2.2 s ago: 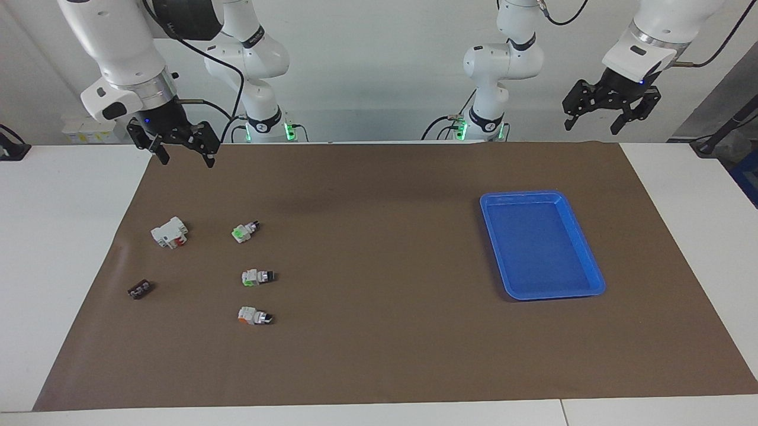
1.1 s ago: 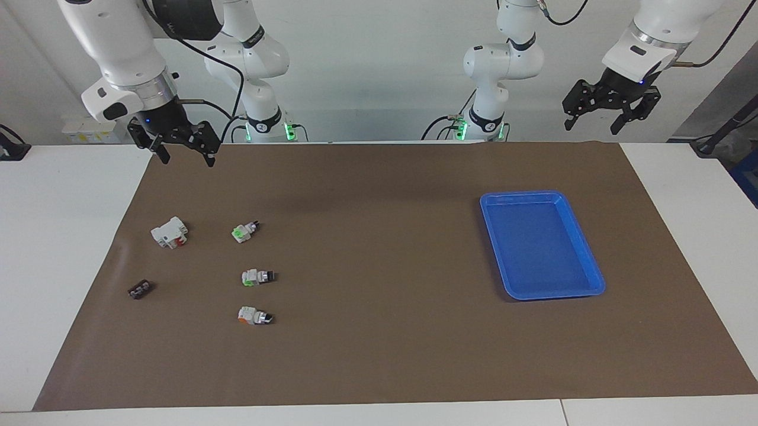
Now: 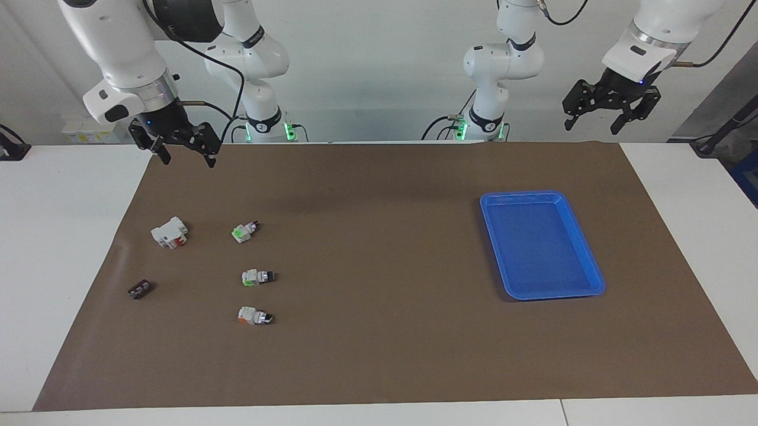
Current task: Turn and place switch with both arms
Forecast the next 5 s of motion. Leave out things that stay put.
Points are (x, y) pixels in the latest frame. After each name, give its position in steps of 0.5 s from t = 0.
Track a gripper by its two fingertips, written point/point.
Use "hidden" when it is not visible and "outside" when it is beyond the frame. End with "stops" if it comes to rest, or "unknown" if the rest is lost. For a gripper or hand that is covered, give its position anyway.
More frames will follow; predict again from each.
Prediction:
white and green switch with black knob: (244, 232) (244, 232) (244, 232) (244, 232) (244, 232) (244, 232) (244, 232) (244, 232) (246, 233) (273, 224) (329, 202)
robot's right gripper: (169, 162)/(211, 165) (175, 165)/(218, 164) (197, 183)/(235, 169) (229, 208)/(249, 183) (233, 242)/(235, 216) (247, 248)/(242, 225) (245, 249)/(239, 227) (244, 248)/(238, 228) (245, 243)/(242, 234) (273, 234)/(271, 224) (331, 213)/(332, 201)

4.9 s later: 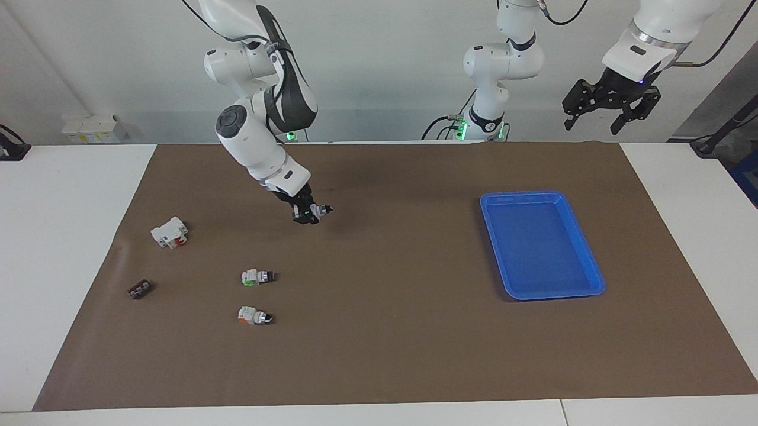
white and green switch with black knob: (317, 212) (361, 178) (388, 156) (417, 133) (435, 125) stops
robot's left gripper: (570, 126)/(614, 129) (570, 126)/(614, 129) (565, 124)/(608, 127) (549, 130)/(587, 131) (513, 131)/(534, 116) (496, 134)/(494, 104) (473, 136)/(464, 105) (469, 143)/(450, 110) (458, 134)/(445, 111) (451, 127)/(445, 115) (455, 129)/(450, 117)
robot's right gripper: (316, 223)/(316, 212) (359, 189)/(361, 176) (385, 169)/(387, 156) (417, 148)/(416, 135) (435, 141)/(433, 129) stops

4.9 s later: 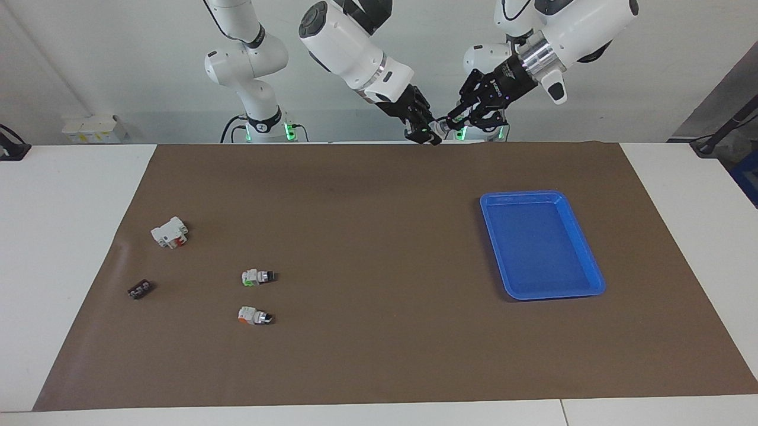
robot's right gripper: (440, 143)/(439, 130) (440, 144)/(439, 131) (439, 144)/(439, 132) (439, 144)/(439, 132) (440, 143)/(440, 131) (440, 142)/(439, 130) (440, 142)/(439, 129) (441, 142)/(440, 129) (442, 142)/(441, 129) (440, 147)/(439, 126) (418, 158)/(421, 128)

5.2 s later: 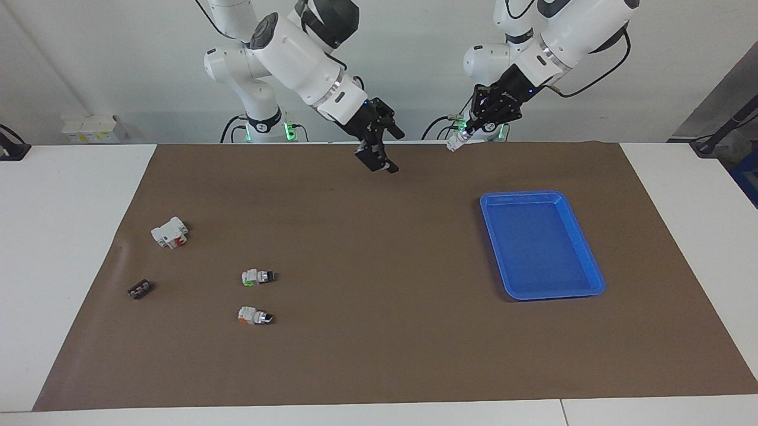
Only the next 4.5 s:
white and green switch with black knob: (458, 138) (496, 161) (519, 185) (516, 213) (507, 222) stops
robot's left gripper: (468, 128)/(472, 129) (504, 149)/(508, 150) (526, 172)/(530, 173) (522, 204)/(526, 204) (511, 213)/(518, 214) (510, 198)/(542, 202) (543, 168)/(583, 173) (560, 157)/(602, 161) stops
robot's right gripper: (396, 172)/(402, 140) (332, 204)/(352, 174) (274, 210)/(314, 195) (185, 189)/(231, 185) (153, 158)/(197, 160) (150, 153)/(194, 154) (148, 150)/(192, 151) stops

